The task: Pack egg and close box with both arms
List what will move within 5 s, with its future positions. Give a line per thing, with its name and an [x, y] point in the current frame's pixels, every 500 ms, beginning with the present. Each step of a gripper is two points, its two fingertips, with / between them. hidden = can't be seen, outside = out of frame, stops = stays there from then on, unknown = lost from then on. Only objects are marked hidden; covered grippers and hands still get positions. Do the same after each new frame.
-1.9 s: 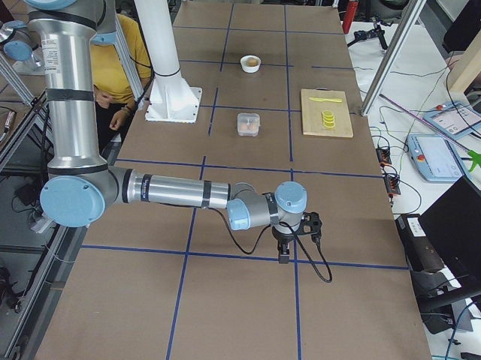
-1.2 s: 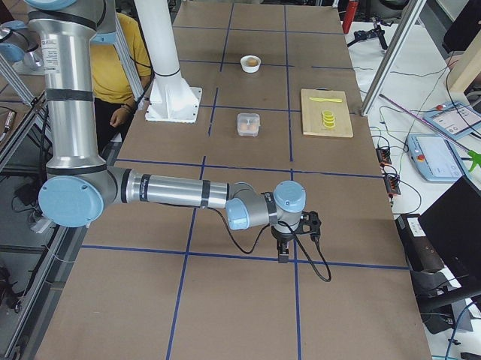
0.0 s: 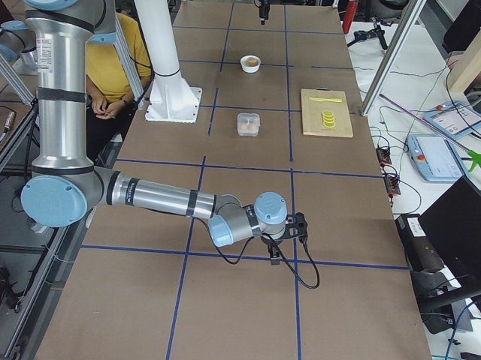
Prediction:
robot's left gripper: [265, 21]/[261, 25] [253, 38]/[252, 44] [247, 48]/[247, 56] [249, 52]/[249, 62] [249, 54]/[248, 64] [249, 56]/[248, 66] [249, 58]/[248, 67] [249, 58]/[248, 67] [249, 59]/[248, 67] [249, 61]/[249, 67] [251, 58]/[250, 64]

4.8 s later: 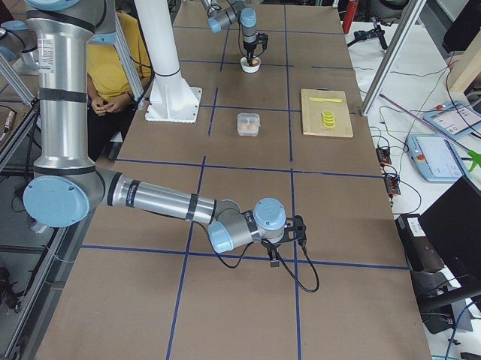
brown egg: [253, 62] [254, 63] [256, 63] [257, 69] [251, 93] [243, 116] [243, 116] [244, 119] stops
robot's left gripper: [250, 60]/[249, 66] [253, 55]/[252, 60] [254, 60]/[253, 65] [250, 83]/[248, 87] [245, 106]/[243, 110] [240, 114]/[237, 117] [240, 114]/[237, 117] [241, 113]/[238, 117] [244, 109]/[238, 116] [248, 99]/[243, 106] [265, 75]/[259, 82]
robot's right gripper: [270, 235]/[273, 260] [270, 234]/[274, 259] [271, 233]/[274, 258] [271, 232]/[275, 257] [272, 231]/[276, 255] [272, 230]/[277, 254] [273, 229]/[277, 253] [273, 229]/[277, 253] [273, 229]/[277, 253] [274, 221]/[277, 245] [268, 187]/[268, 209]

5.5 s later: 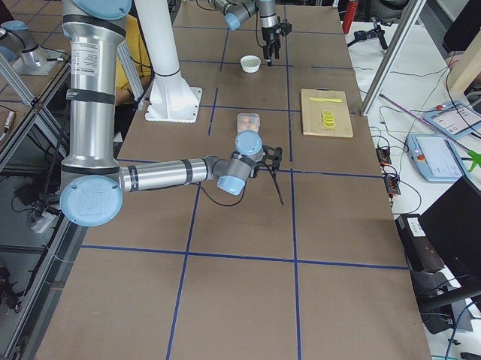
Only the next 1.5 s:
robot's left gripper: [275, 60]/[269, 67] [276, 57]/[270, 64] [278, 55]/[272, 62] [282, 45]/[275, 53]
robot's right gripper: [258, 158]/[255, 171] [253, 127]/[253, 128] [251, 89]/[248, 98] [257, 85]/[251, 101]

